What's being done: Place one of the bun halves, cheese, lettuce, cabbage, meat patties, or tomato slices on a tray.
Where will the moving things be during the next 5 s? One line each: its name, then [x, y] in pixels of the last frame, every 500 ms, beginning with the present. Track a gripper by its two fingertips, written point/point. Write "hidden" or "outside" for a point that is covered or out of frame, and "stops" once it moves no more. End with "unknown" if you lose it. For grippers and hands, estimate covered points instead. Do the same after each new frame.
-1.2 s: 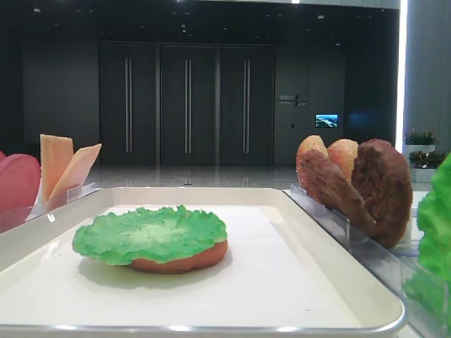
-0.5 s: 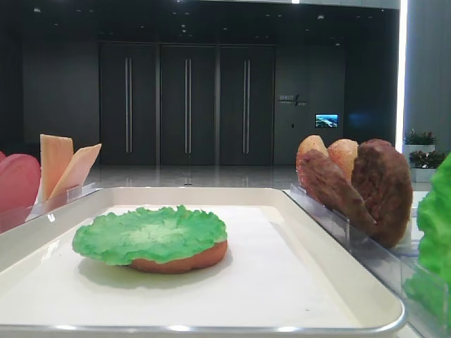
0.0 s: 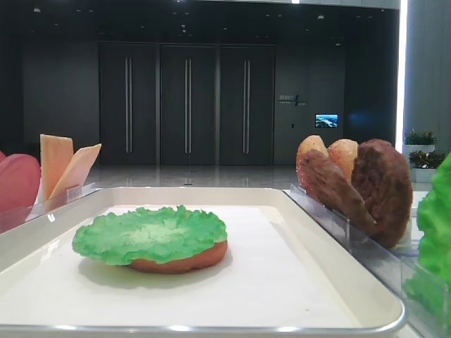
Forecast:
red tomato slice: [15, 193] [15, 193] [15, 193] [15, 193] [15, 193] [14, 193] [20, 183] [74, 133] [178, 148] [168, 183] [183, 188]
robot's left gripper: outside outside outside outside [13, 100]/[60, 97] [8, 150]/[56, 150] [14, 186]/[22, 187] [95, 117]/[101, 116] [175, 148]/[181, 145] [175, 161]/[180, 158] [180, 181]/[186, 178]

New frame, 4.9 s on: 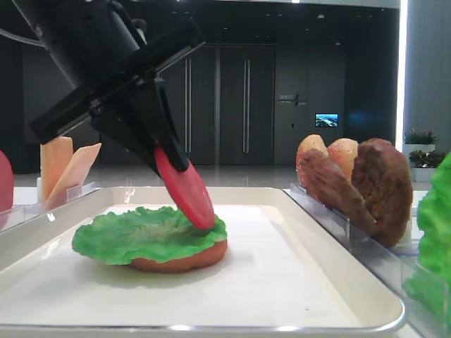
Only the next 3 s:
red tomato slice: [184, 187] [180, 194] [165, 210] [154, 227] stops
robot's left gripper: [181, 178]/[186, 175] [167, 192]/[189, 180] [45, 173]/[104, 158] [3, 24]/[52, 22] outside outside outside

